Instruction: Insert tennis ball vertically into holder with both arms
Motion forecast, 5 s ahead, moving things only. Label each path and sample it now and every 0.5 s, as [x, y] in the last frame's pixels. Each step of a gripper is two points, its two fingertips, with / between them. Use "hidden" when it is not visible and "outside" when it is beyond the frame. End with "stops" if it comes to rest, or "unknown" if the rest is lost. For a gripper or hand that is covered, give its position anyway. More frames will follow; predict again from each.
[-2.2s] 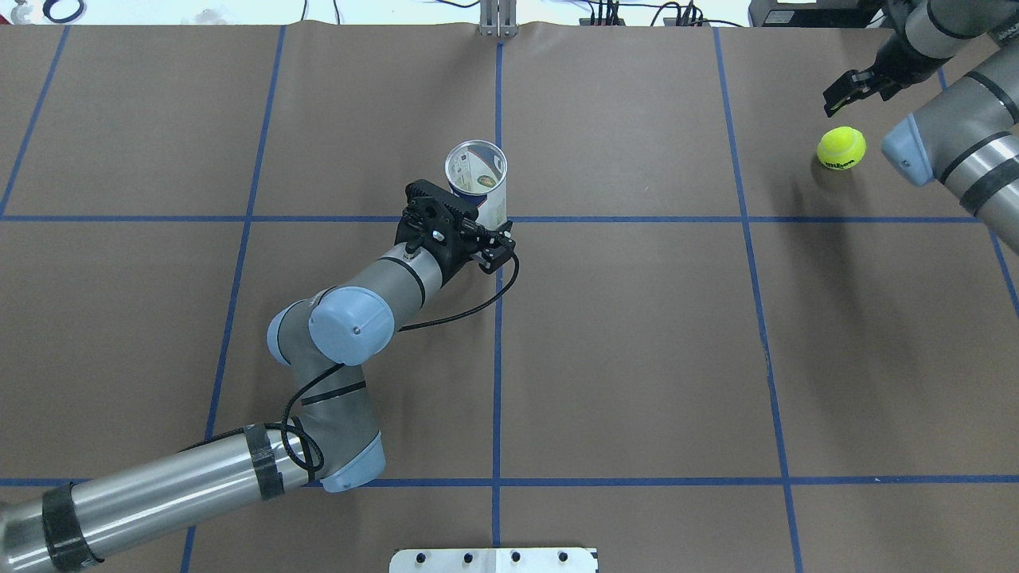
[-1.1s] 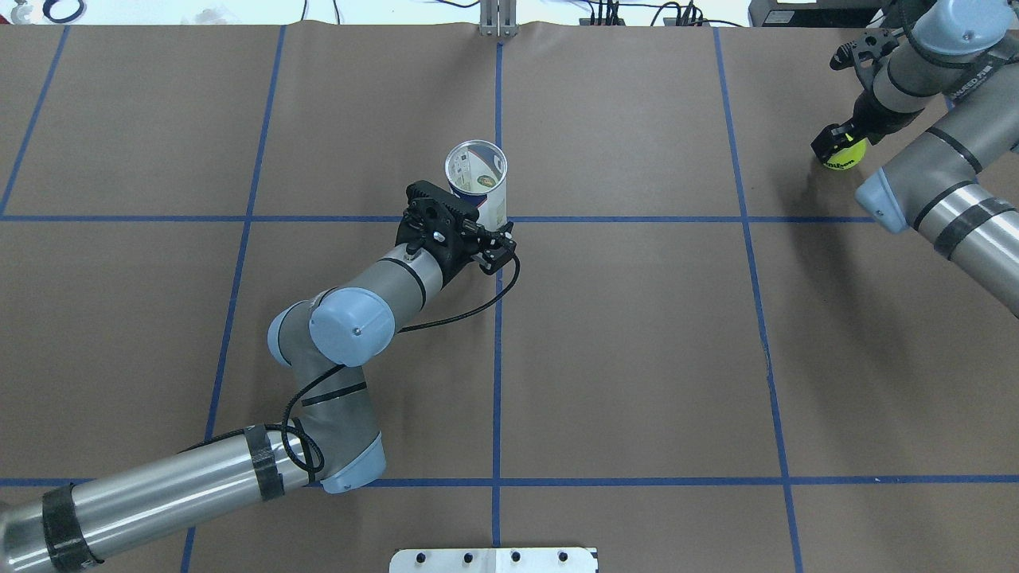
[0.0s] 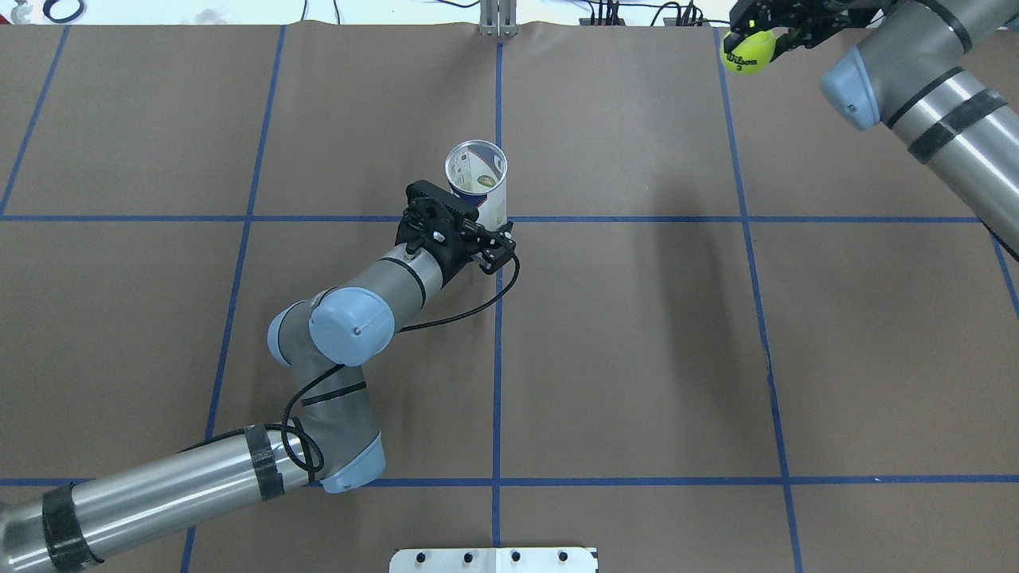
yellow tennis ball: [747, 49] [636, 85] [525, 121] [472, 151] [475, 176] [479, 201] stops
robot's left gripper: [458, 198]/[508, 224] [458, 200]/[508, 226] [459, 202]/[509, 229] [459, 203]/[509, 230] [459, 203]/[508, 229] [459, 203]/[508, 229] [459, 204]/[509, 231] [456, 211]/[505, 239] [430, 220]/[478, 248] [386, 242]/[433, 274] [304, 251]/[347, 285]
robot's right gripper: [723, 50]/[760, 58] [595, 42]/[636, 62] [471, 102]/[516, 125] [444, 138]/[490, 159] [440, 136]/[501, 163] [441, 131]/[507, 161] [451, 112]/[518, 145] [470, 78]/[538, 116] [497, 40]/[564, 83] outside/[621, 48] [711, 6]/[767, 46]

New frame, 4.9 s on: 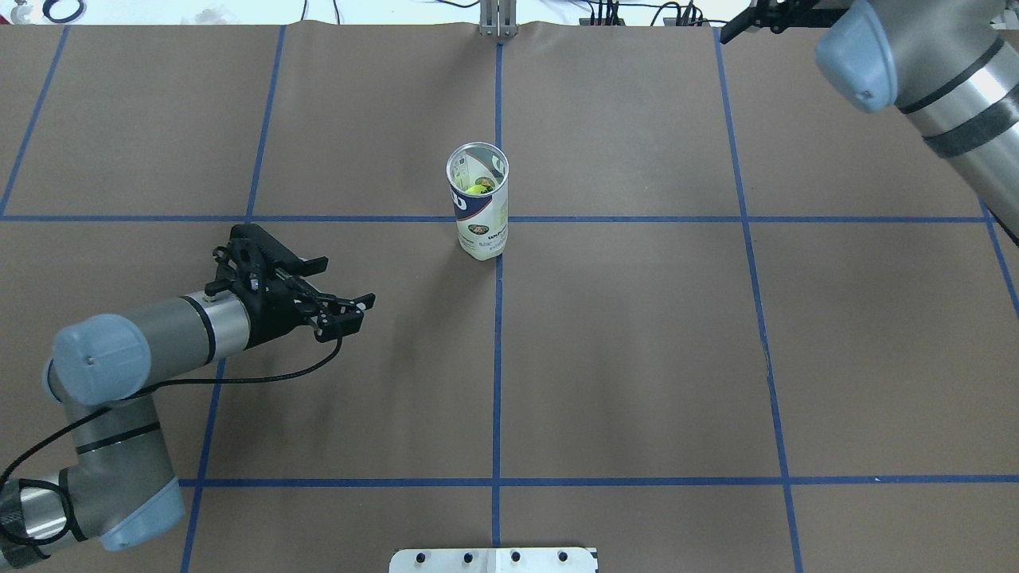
robot's left gripper: [328, 262]/[372, 296] [240, 202]/[284, 229] [136, 145]/[187, 173] [1, 133]/[57, 161] outside outside outside outside outside stops
robot's right gripper: outside/[720, 39] [812, 57]/[865, 82] [915, 104]/[969, 108] outside outside outside outside outside stops

